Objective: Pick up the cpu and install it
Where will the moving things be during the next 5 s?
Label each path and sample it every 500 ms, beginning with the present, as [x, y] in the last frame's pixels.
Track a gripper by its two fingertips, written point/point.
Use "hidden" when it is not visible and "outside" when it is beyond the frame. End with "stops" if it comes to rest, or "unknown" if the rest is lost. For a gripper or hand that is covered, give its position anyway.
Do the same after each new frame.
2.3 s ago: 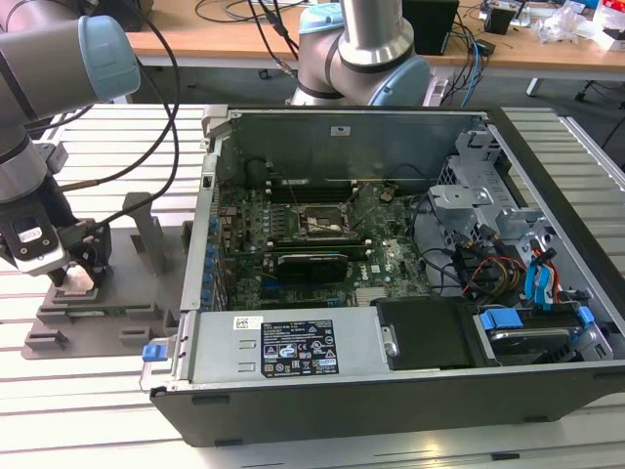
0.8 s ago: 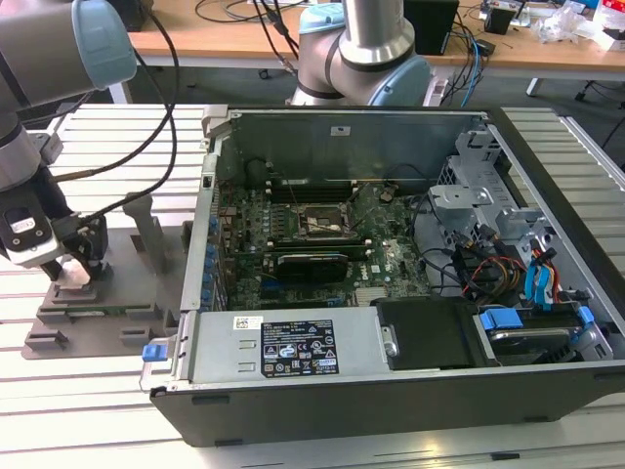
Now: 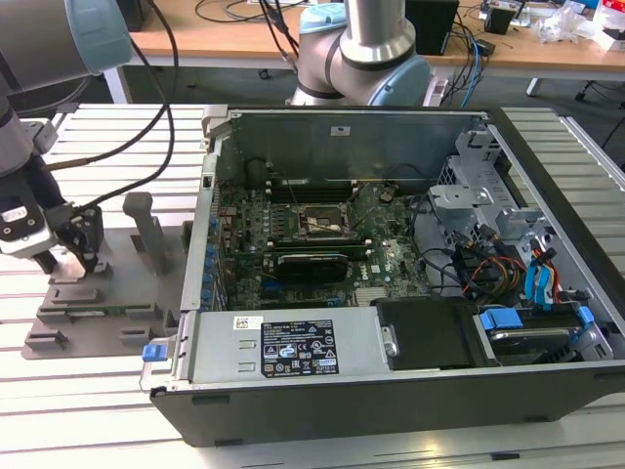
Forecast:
silver square CPU chip: [69, 268] [67, 265] [64, 262] [61, 258] [59, 254] [56, 251] [52, 246] [46, 239] [40, 232] [35, 225] [30, 219]
gripper: [94, 270]/[59, 272] [92, 267]/[57, 269] [90, 264]/[55, 266] [87, 260]/[52, 262] [85, 257]/[49, 259] [82, 252]/[46, 254] [79, 247]/[42, 249] [75, 241]/[37, 243] [70, 233]/[31, 235] [66, 228]/[27, 229] [63, 221]/[22, 223]

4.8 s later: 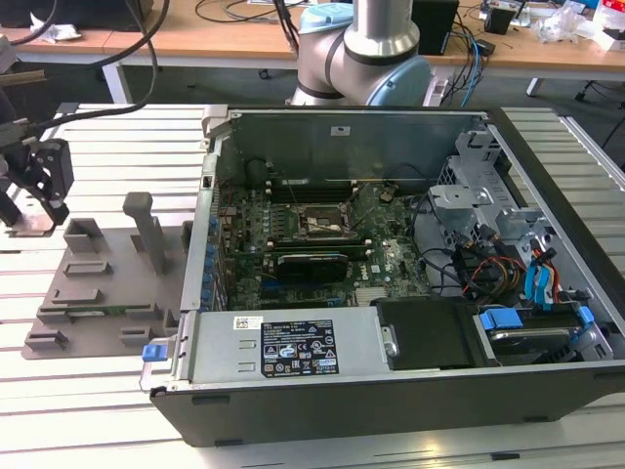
silver square CPU chip: [32, 222] [28, 215] [23, 208] [19, 201] [15, 193] [9, 185] [3, 174] [0, 162] [0, 148] stops
gripper: [64, 224]/[24, 226] [59, 216]/[19, 218] [55, 210]/[14, 212] [50, 201]/[7, 203] [46, 196]/[3, 198] [42, 189]/outside [36, 179]/outside [30, 170]/outside [22, 158]/outside [17, 149]/outside [19, 148]/outside

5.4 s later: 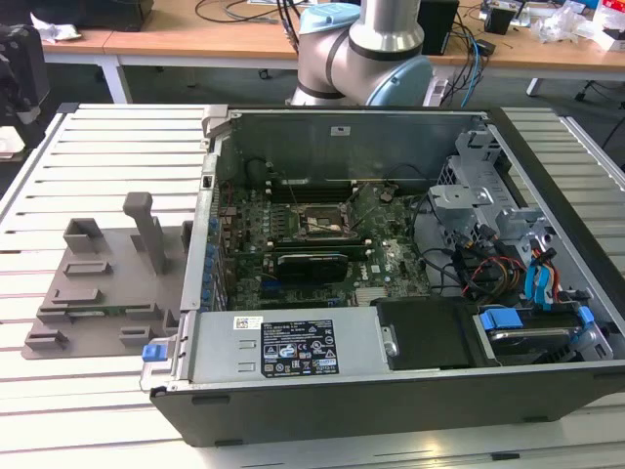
silver square CPU chip: [3, 144] [25, 146] [46, 149] [68, 151] [90, 153] [104, 154] [113, 154] [126, 154] [139, 154] [151, 154] [161, 155]
gripper: [36, 148]/outside [57, 153]/[10, 154] [89, 158]/[43, 160] [109, 158]/[63, 160] [120, 158]/[74, 160] [133, 158]/[87, 160] [141, 158]/[96, 160] [156, 158]/[111, 160] [169, 158]/[124, 160] [179, 159]/[134, 160] [188, 159]/[143, 160]

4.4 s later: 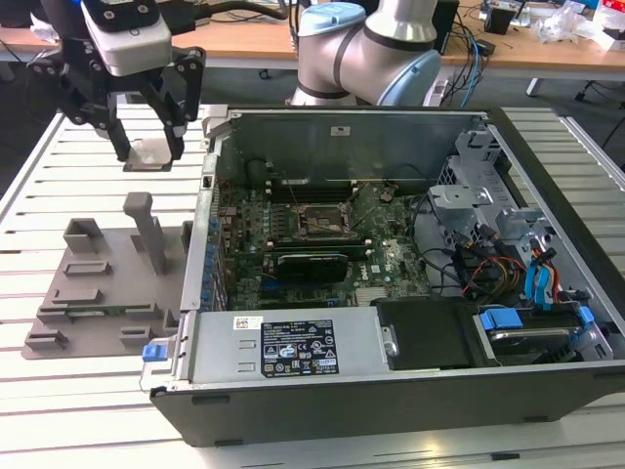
silver square CPU chip: [149, 154] [159, 155] [168, 155] [177, 156] [185, 157] [192, 157] [197, 158] [205, 161] [213, 163] [226, 161] [240, 159]
gripper: [177, 158]/[132, 160] [186, 159]/[141, 160] [194, 159]/[150, 161] [203, 160]/[159, 161] [211, 160]/[168, 162] [219, 161]/[175, 163] [224, 162]/[181, 164] [229, 164]/[186, 165] [235, 167]/[192, 168] [246, 165]/[204, 167] [262, 163]/[221, 165]

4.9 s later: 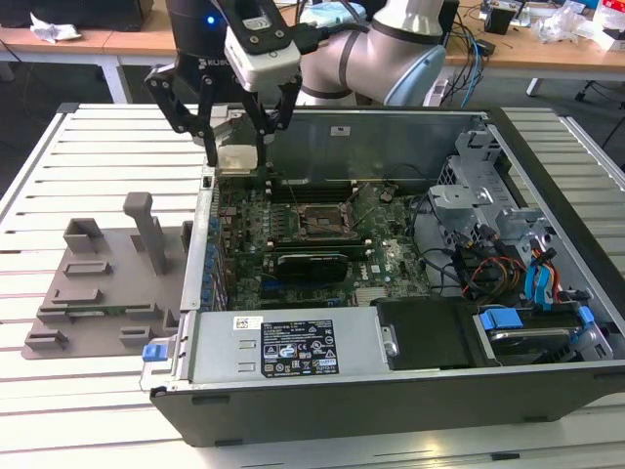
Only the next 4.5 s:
silver square CPU chip: [237, 159] [250, 160] [261, 162] [269, 164] [274, 166] [279, 167] [285, 169] [291, 171] [297, 173] [301, 175]
gripper: [259, 163]/[217, 165] [272, 163]/[232, 165] [281, 165]/[241, 167] [290, 168]/[251, 169] [296, 169]/[257, 171] [301, 171]/[262, 172] [306, 172]/[267, 174] [312, 174]/[274, 176] [318, 176]/[280, 178] [321, 178]/[283, 179]

